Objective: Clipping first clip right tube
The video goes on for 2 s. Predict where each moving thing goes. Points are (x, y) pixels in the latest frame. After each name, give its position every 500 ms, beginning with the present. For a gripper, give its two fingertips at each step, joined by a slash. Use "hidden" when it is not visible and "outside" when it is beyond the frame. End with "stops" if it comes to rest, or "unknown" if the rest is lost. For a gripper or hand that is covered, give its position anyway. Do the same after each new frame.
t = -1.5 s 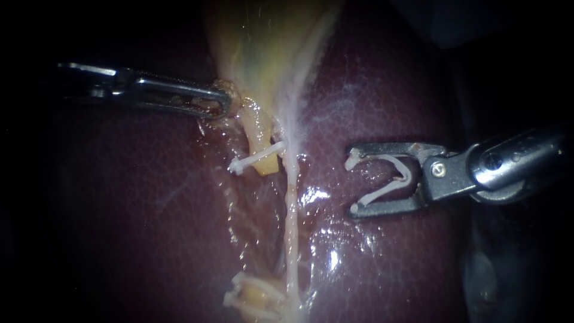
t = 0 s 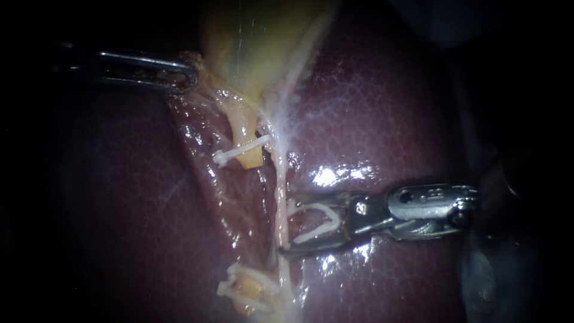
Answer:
white surgical clip: (311, 222) (300, 238) (288, 254) (276, 270) (276, 260)
right gripper: (284, 197)/(280, 252) (266, 222)/(265, 263) (247, 246)/(250, 275) (229, 271)/(235, 286) (231, 266)/(236, 277)

